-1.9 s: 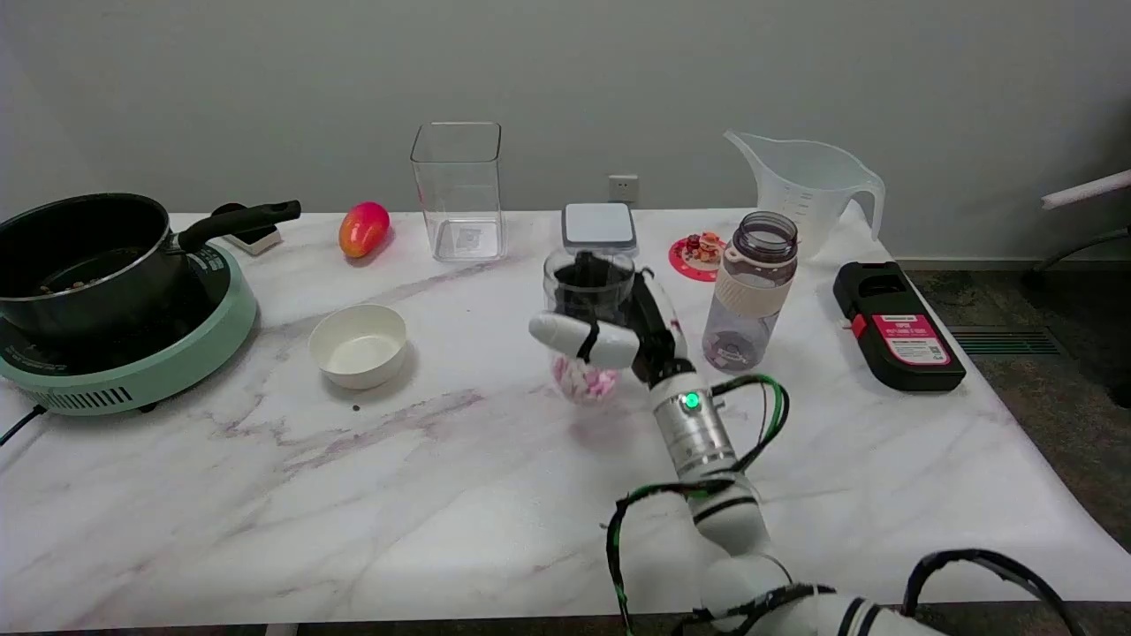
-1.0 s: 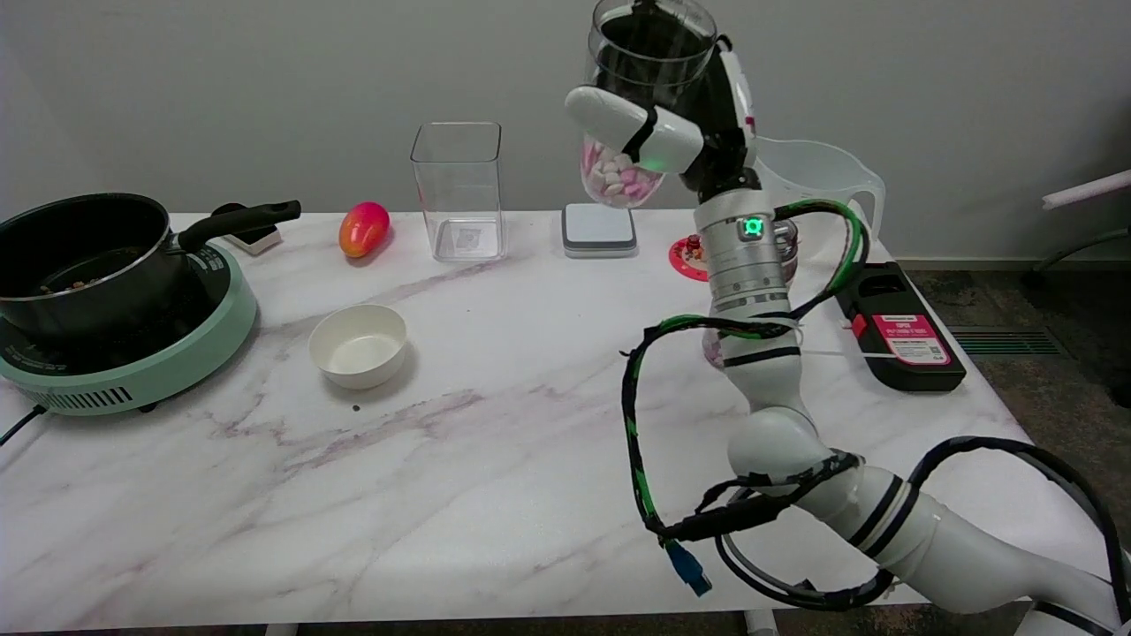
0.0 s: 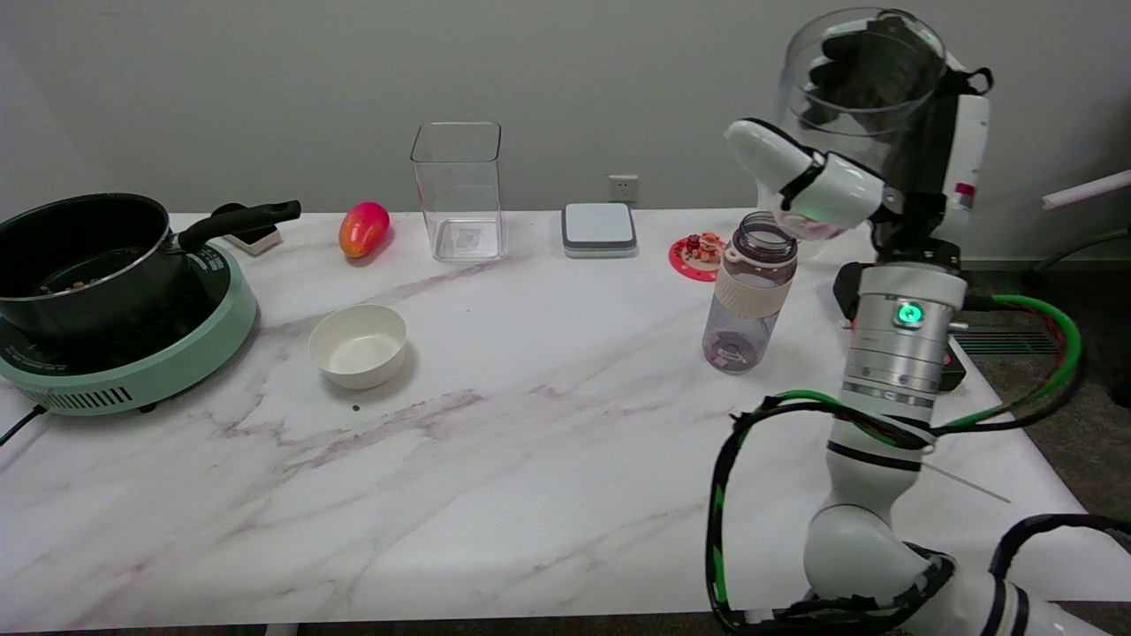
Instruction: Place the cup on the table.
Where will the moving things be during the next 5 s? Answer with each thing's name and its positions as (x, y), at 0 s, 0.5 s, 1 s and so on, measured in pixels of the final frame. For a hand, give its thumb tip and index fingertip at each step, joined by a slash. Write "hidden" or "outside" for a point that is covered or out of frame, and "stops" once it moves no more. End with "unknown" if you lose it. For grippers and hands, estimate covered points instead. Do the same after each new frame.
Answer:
clear plastic measuring cup: (852, 118) (871, 141) (889, 164) (908, 187) (899, 187) (891, 187) (877, 178) (866, 180) (855, 186) (854, 178) (850, 177)
pile of pink and white candies: (808, 210) (857, 221) (905, 231) (954, 242) (950, 234) (945, 226) (933, 210) (921, 207) (907, 210) (894, 200) (878, 197)
white and black robot hand: (733, 132)/(825, 46) (768, 160)/(845, 78) (802, 187)/(865, 111) (836, 214)/(885, 143) (831, 221)/(871, 146) (825, 228)/(857, 148) (815, 223)/(838, 141) (808, 228)/(823, 145) (801, 237)/(813, 155) stops

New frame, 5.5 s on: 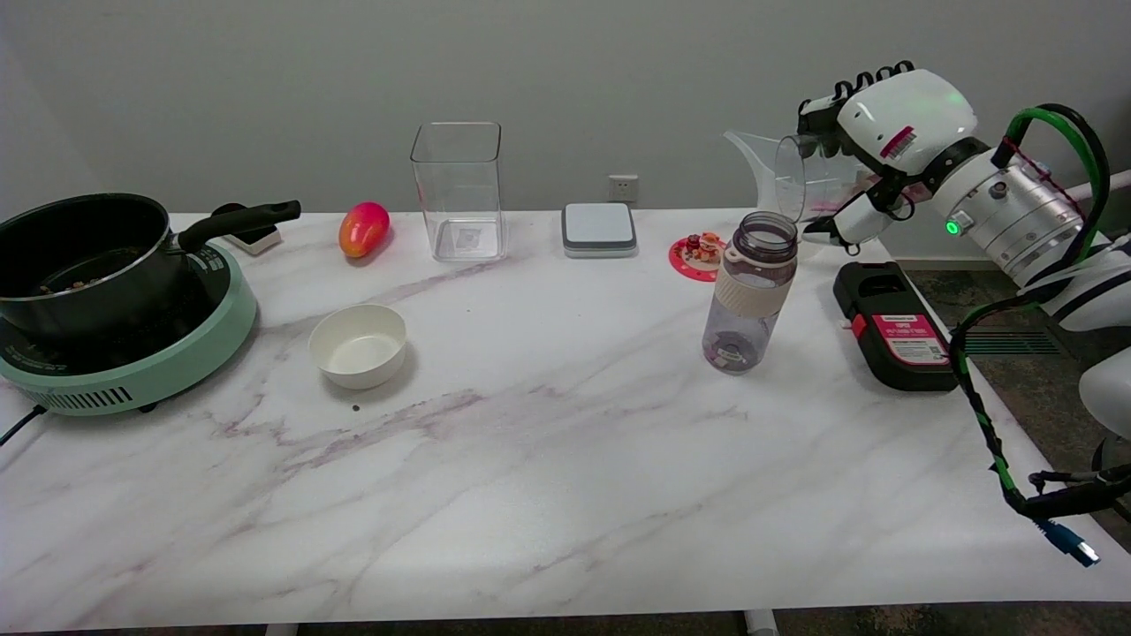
pile of pink and white candies: (862, 194) (823, 205) (792, 230) (735, 337) stops

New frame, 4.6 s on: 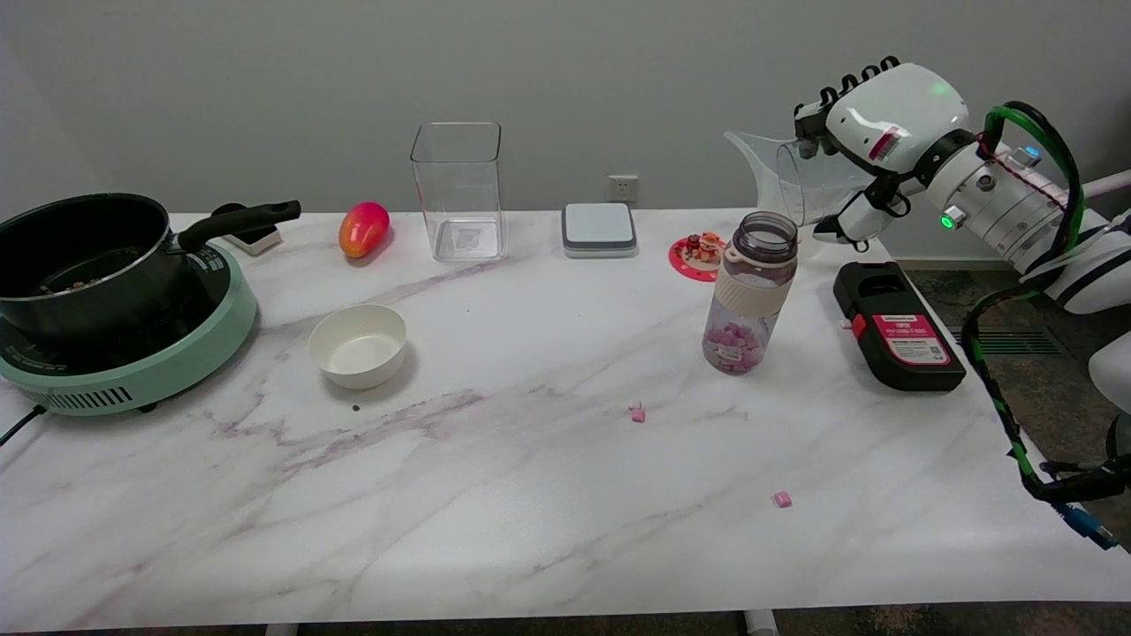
clear plastic measuring cup: (843, 170) (841, 168) (838, 166) (836, 164) (836, 164) (836, 164) (836, 161) (837, 158) (838, 155) (811, 258) (774, 332)
white and black robot hand: (815, 230)/(802, 148) (814, 228)/(802, 146) (813, 226)/(799, 145) (813, 224)/(797, 143) (815, 224)/(797, 141) (815, 224)/(797, 141) (800, 215)/(803, 127) (785, 206)/(809, 112) (771, 196)/(815, 97) (726, 283)/(804, 194) (695, 352)/(769, 277)

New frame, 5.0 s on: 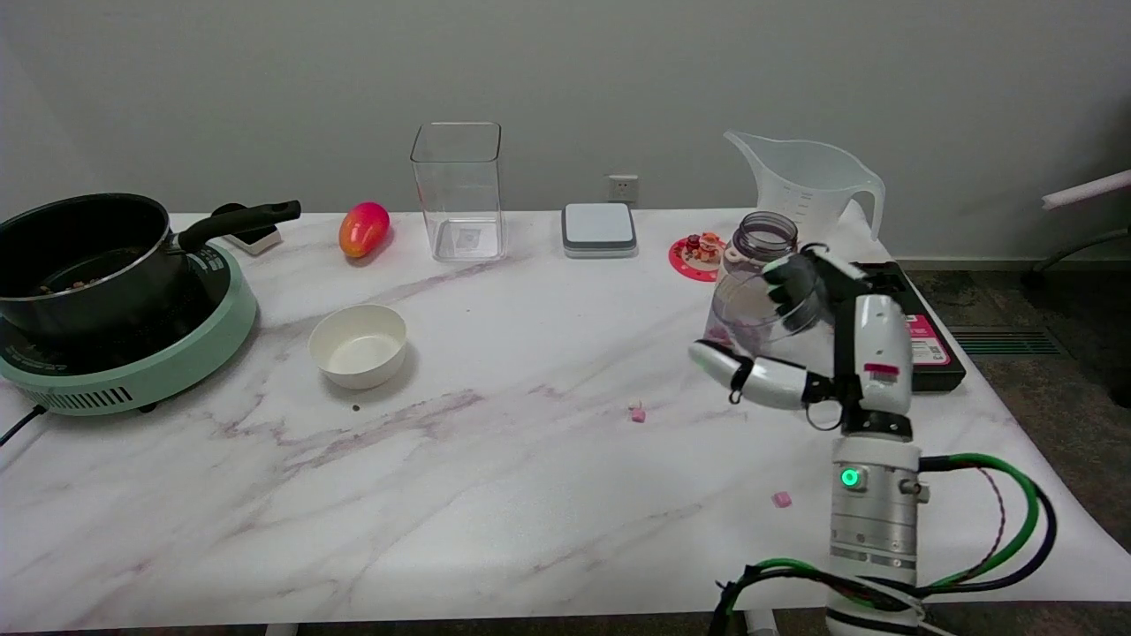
clear plastic measuring cup: (774, 332) (700, 369) (629, 375) (580, 353) (558, 332) (557, 346) (560, 360) (561, 369) (563, 373) stops
white and black robot hand: (695, 352)/(769, 277) (622, 392)/(680, 318) (558, 401)/(599, 323) (521, 382)/(546, 309) (504, 357)/(525, 290) (504, 368)/(525, 301) (508, 376)/(527, 314) (514, 387)/(530, 313) (530, 432)/(542, 283) (550, 444)/(573, 263) (587, 437)/(599, 262)

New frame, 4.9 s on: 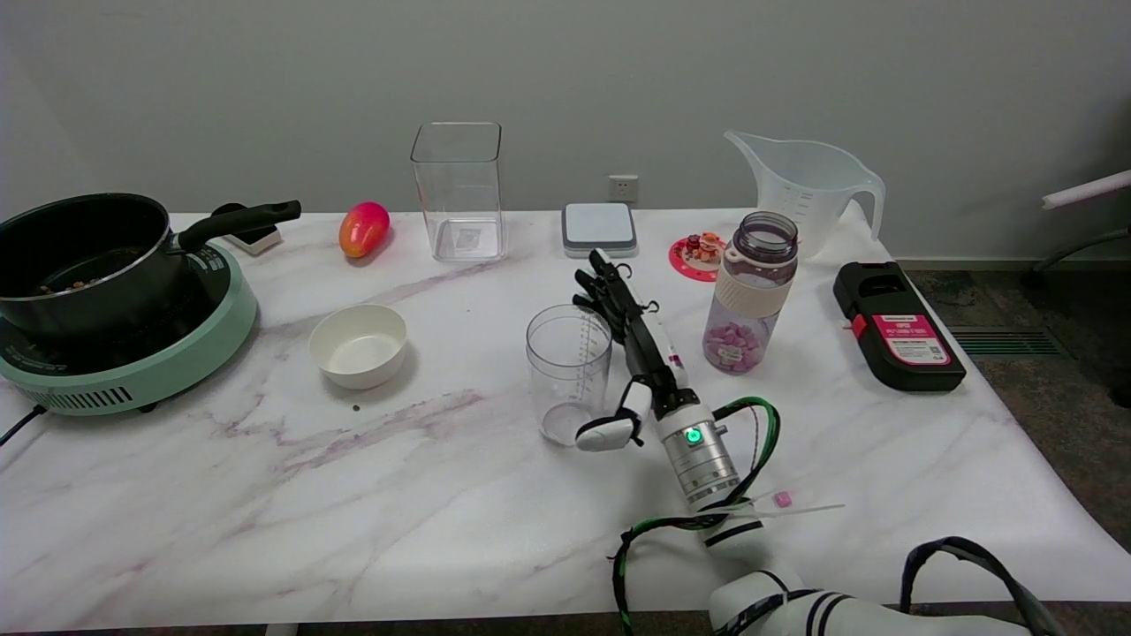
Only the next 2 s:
white and black robot hand: (580, 438)/(594, 254) (618, 434)/(619, 292) (649, 433)/(639, 326) (696, 431)/(697, 342) (728, 428)/(739, 350)

